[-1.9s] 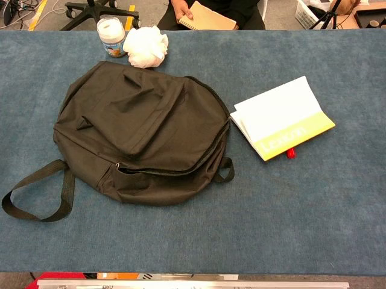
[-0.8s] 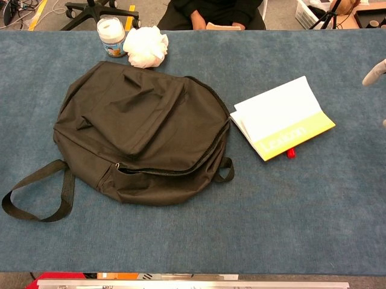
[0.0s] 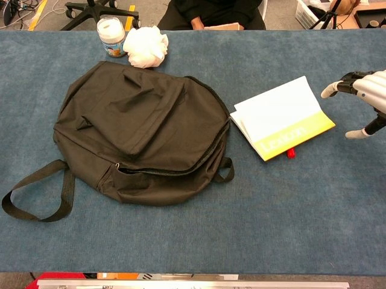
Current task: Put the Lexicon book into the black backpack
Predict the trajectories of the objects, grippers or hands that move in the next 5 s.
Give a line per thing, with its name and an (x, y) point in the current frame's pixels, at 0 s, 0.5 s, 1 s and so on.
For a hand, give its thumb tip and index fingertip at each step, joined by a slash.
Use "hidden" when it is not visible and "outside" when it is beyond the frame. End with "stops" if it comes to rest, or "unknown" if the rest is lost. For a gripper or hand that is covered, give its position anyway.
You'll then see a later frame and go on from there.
white and yellow Lexicon book: (283, 118) (283, 118) (283, 118) (281, 118) (269, 112) (261, 106) (264, 93) (282, 60) (318, 16) (341, 0) (341, 2)
left robot hand: outside outside outside outside outside outside outside (0, 111)/(7, 73) (26, 129)/(52, 94) (80, 154)/(120, 121) (122, 166)/(165, 130)
right robot hand: (346, 135)/(322, 96) (332, 134)/(311, 96) (323, 137)/(301, 101) (313, 135)/(294, 105) (301, 117)/(289, 105) (291, 101)/(285, 97) (292, 89)/(288, 80) (312, 55)/(310, 42) outside outside outside
human hand on the left: (203, 29)/(200, 35) (198, 28)/(197, 34) (149, 28)/(138, 31) outside outside outside (174, 21)/(171, 28) (198, 26)/(195, 31) (212, 30)/(208, 34) stops
human hand on the right: outside outside (227, 30)/(229, 34) outside outside outside (213, 29)/(216, 34) stops

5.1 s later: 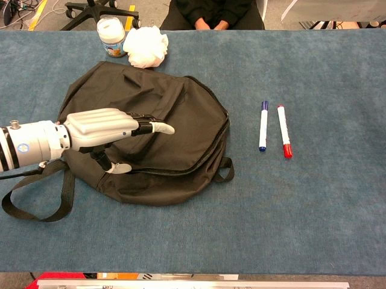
white and yellow Lexicon book: (341, 2) (346, 4) (352, 6) (355, 5) (355, 3) (356, 1) (330, 20) (296, 54) (246, 84) (204, 103) (180, 108)
black backpack: (142, 134) (142, 134) (142, 134) (142, 134) (142, 134) (142, 134) (142, 132) (142, 126) (143, 122) (143, 119) (142, 117)
left robot hand: (130, 168)/(174, 131) (156, 174)/(194, 138) (166, 181)/(202, 143) (175, 175)/(205, 134) (182, 161)/(202, 124) (183, 139)/(192, 115) (176, 110)/(178, 85) (164, 85)/(162, 54) (159, 71)/(155, 36) (152, 62)/(148, 30) (146, 56)/(142, 25)
right robot hand: outside outside outside outside outside outside outside (320, 55)/(317, 40) (281, 74)/(277, 63) (241, 92)/(235, 86) (215, 96)/(210, 91)

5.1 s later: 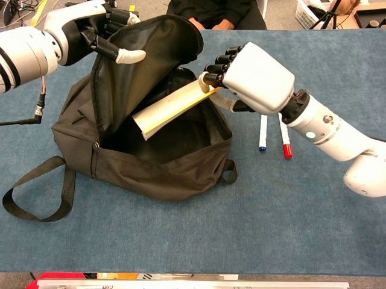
white and yellow Lexicon book: (176, 108) (160, 116) (161, 127) (163, 130) (152, 129) (141, 129) (149, 128) (158, 126) (163, 126) (165, 126) (168, 126)
left robot hand: (145, 54)/(141, 24) (142, 49)/(138, 20) (139, 46)/(136, 20) (135, 48)/(134, 23) (133, 48)/(132, 24) (132, 46)/(131, 24) (129, 46)/(129, 24) (126, 44)/(127, 23) (124, 42)/(125, 21) (121, 37)/(121, 17) (124, 51)/(127, 31)
right robot hand: (210, 96)/(205, 92) (189, 101)/(183, 96) (191, 123)/(182, 118) (191, 130)/(182, 124) (179, 130)/(169, 123) (168, 132)/(156, 124) (177, 132)/(163, 123) (190, 130)/(165, 109) (198, 129)/(157, 87) (210, 129)/(168, 80) (263, 102)/(229, 46)

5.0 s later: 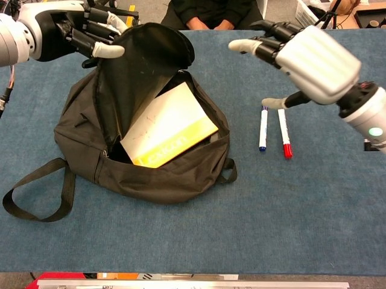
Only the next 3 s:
black backpack: (142, 120) (143, 131) stops
left robot hand: (124, 51)/(127, 31) (131, 71)/(149, 45) (128, 76)/(149, 42) (100, 68)/(117, 30) (54, 76)/(66, 43) outside outside
right robot hand: (263, 102)/(229, 46) (315, 76)/(294, 12) (344, 65)/(330, 4) (361, 79)/(347, 21) outside outside outside

